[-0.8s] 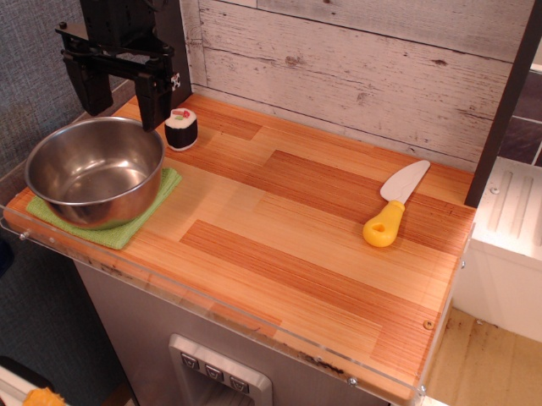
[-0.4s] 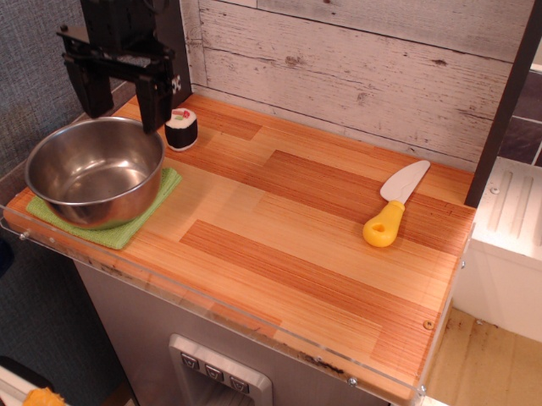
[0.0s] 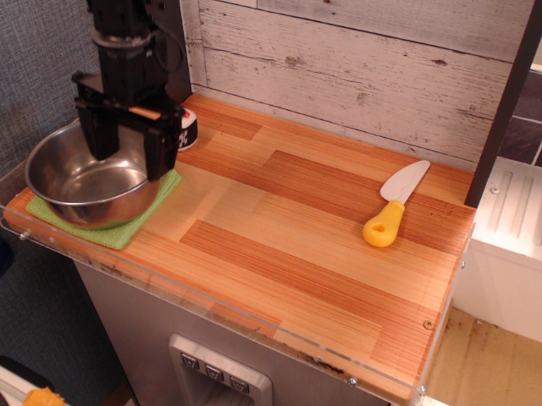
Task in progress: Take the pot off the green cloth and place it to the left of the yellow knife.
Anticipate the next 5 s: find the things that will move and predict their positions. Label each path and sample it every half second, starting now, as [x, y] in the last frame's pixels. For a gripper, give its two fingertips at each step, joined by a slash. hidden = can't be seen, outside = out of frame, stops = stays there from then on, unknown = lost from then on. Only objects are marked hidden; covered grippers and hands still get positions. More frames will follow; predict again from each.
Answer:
steel pot: [96, 173] [96, 173] [94, 172] [87, 164] [86, 102] [163, 87] [243, 119] [266, 131] [279, 137] [285, 140] [285, 140]
black robot gripper: [105, 156]/[159, 176] [115, 180]/[167, 201] [126, 191]/[159, 205] [130, 189]/[145, 196] [128, 118]/[144, 125] [204, 102]/[219, 109] [281, 139]/[294, 145] [300, 150]/[316, 158] [306, 152]/[329, 162] [289, 139]/[331, 157] [220, 92]/[269, 108]

